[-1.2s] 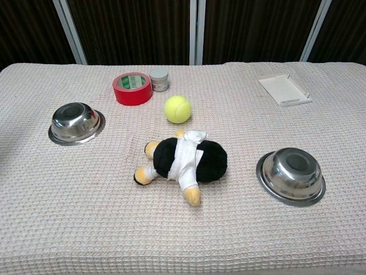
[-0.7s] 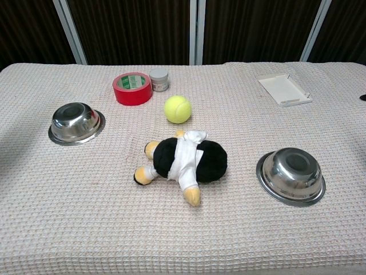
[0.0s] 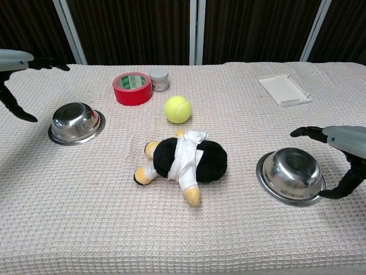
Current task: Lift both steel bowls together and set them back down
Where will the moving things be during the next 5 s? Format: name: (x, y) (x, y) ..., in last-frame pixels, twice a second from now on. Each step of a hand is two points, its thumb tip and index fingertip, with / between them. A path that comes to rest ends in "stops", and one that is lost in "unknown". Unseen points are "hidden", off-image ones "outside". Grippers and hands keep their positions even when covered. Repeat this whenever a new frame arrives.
steel bowl: (77, 124) (77, 124) (77, 124) (77, 122) (77, 120) (94, 55) (126, 15) (145, 2) (143, 1) (135, 2) (84, 38)
steel bowl: (291, 176) (291, 176) (291, 176) (290, 171) (288, 162) (299, 75) (249, 15) (187, 1) (165, 1) (169, 1) (273, 49)
left robot hand: (37, 120)/(69, 69) (51, 128)/(87, 83) (57, 139)/(93, 100) (60, 142)/(93, 105) (63, 139)/(93, 103) (90, 79)/(95, 30) (127, 25)/(118, 1) (145, 2)/(140, 0) (143, 0)/(140, 0) (136, 2)/(133, 0) (85, 52)/(87, 21)
right robot hand: (319, 194)/(290, 135) (308, 196)/(282, 140) (301, 195)/(277, 142) (297, 189)/(275, 138) (295, 179)/(277, 131) (299, 100)/(298, 41) (249, 26)/(258, 0) (186, 0)/(198, 0) (164, 0)/(178, 0) (168, 2)/(182, 0) (270, 65)/(271, 31)

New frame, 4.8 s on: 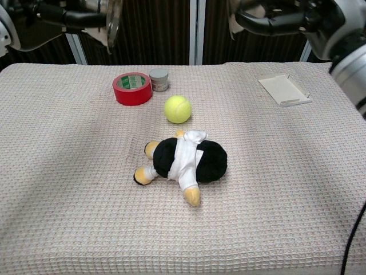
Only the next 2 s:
steel bowl: (102, 13) (58, 77) (75, 100) (81, 116) (82, 119)
steel bowl: (246, 7) (315, 112) (307, 159) (301, 164) (291, 171)
left robot hand: (106, 20)/(100, 0) (52, 100)/(67, 52) (63, 120)/(89, 81) (64, 135)/(95, 96) (61, 113)/(87, 65)
right robot hand: (237, 15)/(249, 0) (320, 138)/(305, 77) (316, 181)/(296, 126) (312, 186)/(288, 131) (321, 169)/(303, 99)

